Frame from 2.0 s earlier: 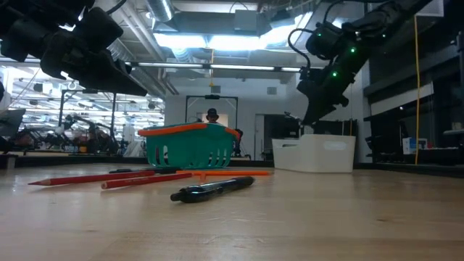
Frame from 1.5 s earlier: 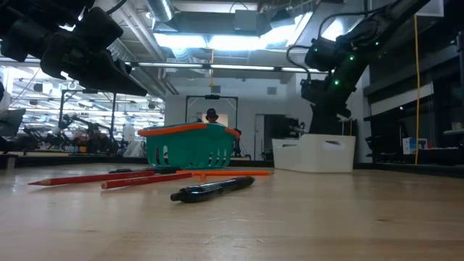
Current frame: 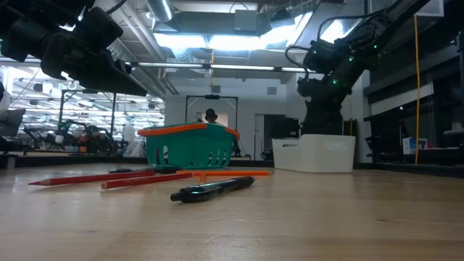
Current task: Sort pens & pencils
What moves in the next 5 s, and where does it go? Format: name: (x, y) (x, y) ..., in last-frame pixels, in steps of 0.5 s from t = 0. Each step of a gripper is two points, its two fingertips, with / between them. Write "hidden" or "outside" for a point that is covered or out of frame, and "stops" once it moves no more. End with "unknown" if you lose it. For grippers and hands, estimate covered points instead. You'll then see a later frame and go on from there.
robot's right gripper: (300, 133)/(303, 135) (279, 105)/(279, 108) (281, 102)/(278, 106) (287, 132)/(282, 134) (263, 139)/(256, 141) (252, 136)/(242, 137) (235, 126)/(226, 127) (230, 152)/(221, 152) (239, 176)/(229, 176) (245, 190)/(235, 189) (252, 199)/(249, 199)

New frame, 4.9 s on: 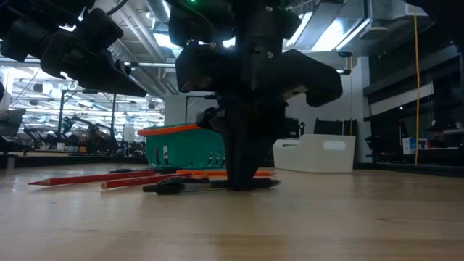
black pen: (212, 186) (220, 177) (226, 164) (231, 153) (234, 166) (236, 175) stops
robot's right gripper: (250, 200)/(247, 200) (251, 188)/(248, 189) (252, 171)/(249, 171) (250, 138)/(248, 138) (248, 107)/(248, 107) (232, 123)/(229, 125) (237, 148)/(231, 148) (234, 164)/(228, 163) (232, 165)/(227, 164) (241, 195)/(236, 192) (242, 194)/(240, 193)

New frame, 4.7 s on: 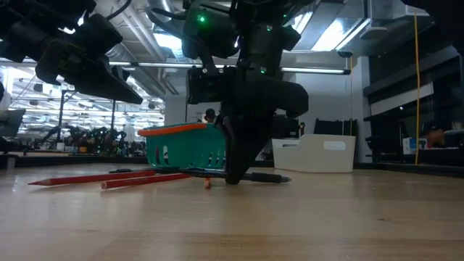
black pen: (236, 175) (236, 175) (248, 140) (250, 98) (272, 96) (293, 99) (311, 102) (316, 104) (320, 105) (317, 108) (313, 111)
robot's right gripper: (241, 195)/(240, 194) (240, 185)/(239, 185) (244, 145)/(243, 144) (248, 102)/(247, 103) (268, 98)/(267, 99) (285, 97)/(285, 97) (303, 99)/(303, 100) (306, 100)/(307, 100) (313, 101)/(314, 101) (311, 104)/(313, 104) (306, 116)/(307, 116)

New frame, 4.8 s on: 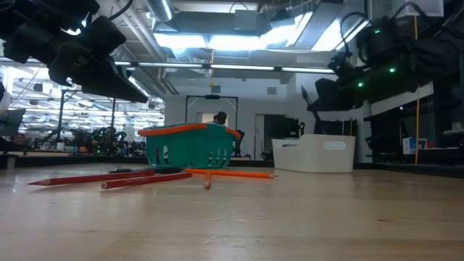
robot's left gripper: (147, 100)/(145, 100) (147, 100)/(145, 100) (147, 101)/(145, 100) (147, 101)/(145, 101) (147, 101)/(145, 101) (148, 100)/(147, 100) (149, 97)/(148, 97) (151, 94)/(150, 93) (154, 87)/(153, 87) (157, 71)/(156, 69) (158, 89)/(158, 87)
robot's right gripper: (307, 110)/(308, 110) (308, 121)/(309, 121) (307, 140)/(308, 140) (305, 147)/(305, 147) (303, 148)/(307, 148) (303, 148)/(305, 148) (295, 122)/(297, 123) (272, 84)/(273, 86) (277, 75)/(276, 77) (289, 67)/(286, 71) (292, 67)/(288, 72)

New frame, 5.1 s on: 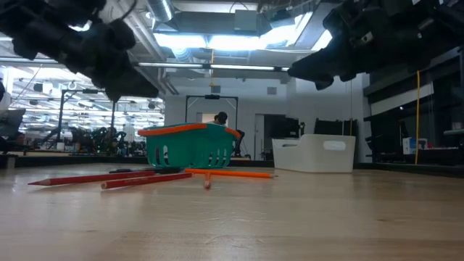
black pen: (146, 171) (146, 171) (146, 171) (146, 171) (146, 171) (146, 171) (146, 171) (142, 171) (137, 170) (136, 170) (140, 155)
robot's left gripper: (158, 95)/(158, 94) (161, 127)/(162, 126) (164, 155)/(165, 155) (160, 164)/(161, 164) (156, 164)/(157, 165) (157, 164)/(158, 164) (159, 163)/(162, 164) (156, 171)/(160, 172) (142, 180)/(145, 181) (135, 181)/(136, 182) (137, 180)/(136, 181)
robot's right gripper: (292, 68)/(288, 73) (295, 79)/(290, 83) (297, 91)/(293, 94) (298, 93)/(294, 96) (299, 96)/(295, 98) stops

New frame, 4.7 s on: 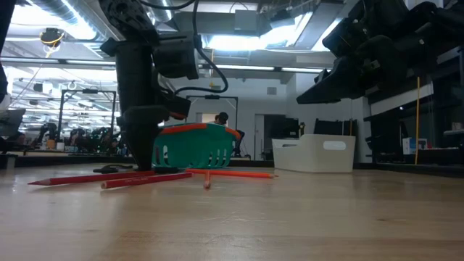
black pen: (136, 170) (142, 145) (149, 120) (171, 101) (194, 81) (222, 79) (229, 79) (232, 80) (232, 79) (234, 82) (239, 85)
robot's left gripper: (134, 181)/(135, 182) (132, 171)/(132, 172) (154, 122)/(153, 122) (184, 80)/(184, 79) (199, 73)/(199, 73) (228, 79)/(228, 78) (238, 77)/(238, 76) (237, 78)/(237, 77) (238, 77)/(237, 76) (238, 77)/(237, 75) (234, 93)/(233, 91)
robot's right gripper: (302, 99)/(297, 101) (302, 99)/(298, 101) (305, 103)/(300, 105) (310, 98)/(303, 102) (287, 71)/(282, 75) (263, 61)/(257, 68) (247, 62)/(243, 68) (236, 55)/(233, 61) (235, 58)/(233, 61) (235, 59)/(234, 60) (239, 66)/(238, 67)

